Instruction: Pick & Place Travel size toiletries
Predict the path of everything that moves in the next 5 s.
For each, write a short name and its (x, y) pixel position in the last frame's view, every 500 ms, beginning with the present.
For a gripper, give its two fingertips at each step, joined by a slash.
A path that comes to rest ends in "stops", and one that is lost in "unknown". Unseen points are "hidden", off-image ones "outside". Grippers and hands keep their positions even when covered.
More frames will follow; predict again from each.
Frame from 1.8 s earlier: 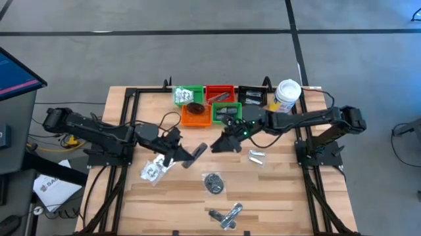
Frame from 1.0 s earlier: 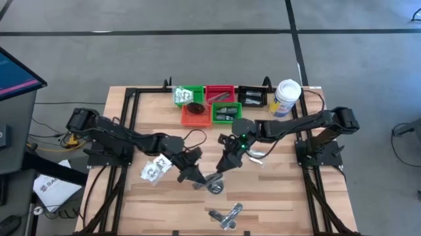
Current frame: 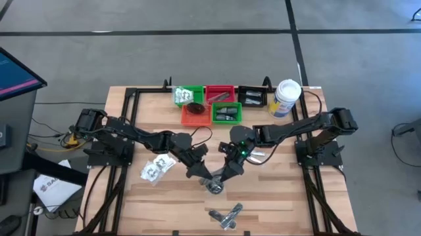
dark comb in plastic wrap: (212, 176) (212, 176) (211, 175) (211, 175) (209, 149) (217, 109) (221, 82) (220, 85) (223, 87) (221, 89) (220, 93)
robot's left gripper: (212, 178)/(212, 178) (212, 178)/(212, 178) (212, 178)/(212, 178) (214, 163)/(213, 166) (199, 119)/(197, 124) (207, 114)/(207, 118) (202, 94)/(204, 96) (201, 91)/(203, 92) stops
robot's right gripper: (220, 181)/(220, 176) (221, 178)/(221, 176) (219, 174)/(219, 174) (218, 173)/(218, 173) (215, 151)/(215, 151) (222, 112)/(222, 112) (227, 83)/(227, 83) (227, 84)/(227, 84) (226, 88)/(226, 87) (225, 91)/(225, 91) (224, 94)/(224, 93)

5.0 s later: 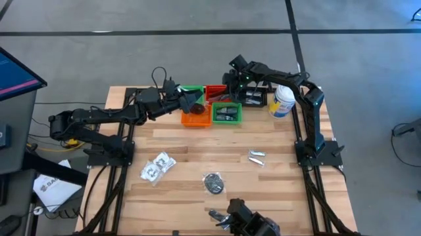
robot's left gripper: (201, 90)/(203, 92) (201, 90)/(203, 92) (201, 90)/(203, 92) (203, 94)/(204, 96) (207, 110)/(206, 113) (207, 129)/(205, 132) (206, 138)/(204, 142) (207, 128)/(207, 131) (206, 115)/(207, 118) (205, 111)/(206, 114) (204, 110)/(206, 113)
robot's right gripper: (224, 94)/(224, 93) (224, 92)/(224, 89) (223, 86)/(225, 80) (226, 90)/(227, 84) (224, 117)/(225, 112) (230, 143)/(230, 140) (246, 156)/(246, 154) (257, 150)/(257, 150) (260, 154)/(260, 150) stops

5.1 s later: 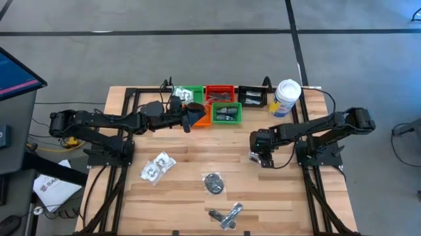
small silver tube in plastic wrap: (257, 153) (257, 154) (257, 154) (256, 154) (256, 153) (254, 143) (252, 124) (251, 112) (252, 103) (252, 93) (251, 87)
robot's right gripper: (259, 157)/(258, 150) (260, 159)/(260, 151) (258, 157)/(258, 151) (259, 155)/(259, 153) (259, 154)/(259, 152) (257, 147)/(257, 145) (253, 128)/(253, 126) (254, 108)/(255, 107) (257, 97)/(257, 95) (255, 94)/(256, 92) (255, 92)/(255, 91)

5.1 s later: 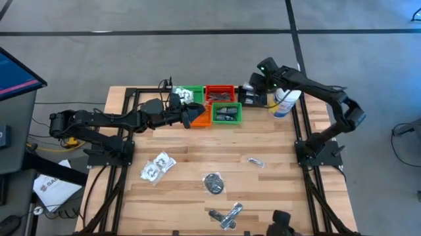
small silver tube in plastic wrap: (251, 87) (248, 83) (251, 86) (251, 88) (251, 91) (251, 92) (252, 92) (251, 95) stops
robot's right gripper: (253, 91)/(253, 89) (251, 87)/(251, 85) (254, 90)/(255, 89) (254, 91)/(254, 89) (255, 96)/(256, 94) (255, 95)/(256, 93) (254, 95)/(255, 93) (254, 99)/(255, 97) (255, 99)/(255, 97) (255, 100)/(255, 98) (255, 96)/(256, 91)

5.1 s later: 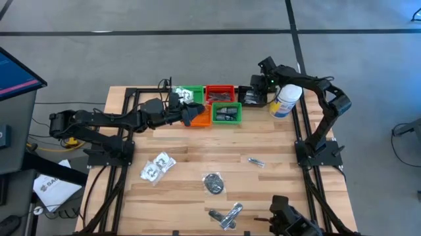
robot's left gripper: (203, 105)/(205, 107) (203, 105)/(205, 107) (204, 109)/(206, 111) (205, 126)/(206, 129) (202, 152)/(202, 155) (185, 170)/(187, 173) (179, 171)/(179, 171) (181, 169)/(181, 169) (193, 158)/(193, 158) (194, 156)/(195, 156) (195, 156)/(195, 156)
robot's right gripper: (255, 93)/(256, 88) (253, 81)/(255, 74) (244, 87)/(246, 79) (232, 104)/(233, 96) (226, 120)/(227, 114) (217, 132)/(217, 127) (215, 133)/(216, 130) (232, 164)/(232, 164) (244, 191)/(244, 191) (238, 213)/(238, 213) (238, 211)/(238, 211)

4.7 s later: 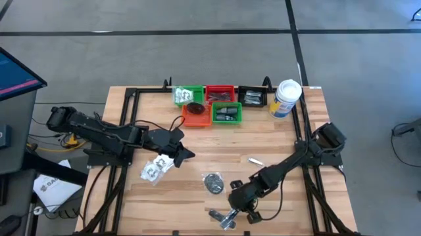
dark comb in plastic wrap: (231, 216) (231, 216) (231, 216) (232, 215) (233, 213) (233, 213) (233, 211) (232, 207) (231, 203) (232, 204) (228, 187)
robot's right gripper: (237, 212)/(237, 212) (238, 212)/(238, 212) (238, 212)/(238, 212) (240, 210)/(240, 210) (243, 206)/(243, 206) (239, 197)/(239, 197) (239, 213)/(239, 213) (241, 197)/(241, 197) (232, 186)/(232, 186) (231, 196)/(231, 196) (230, 179)/(230, 179)

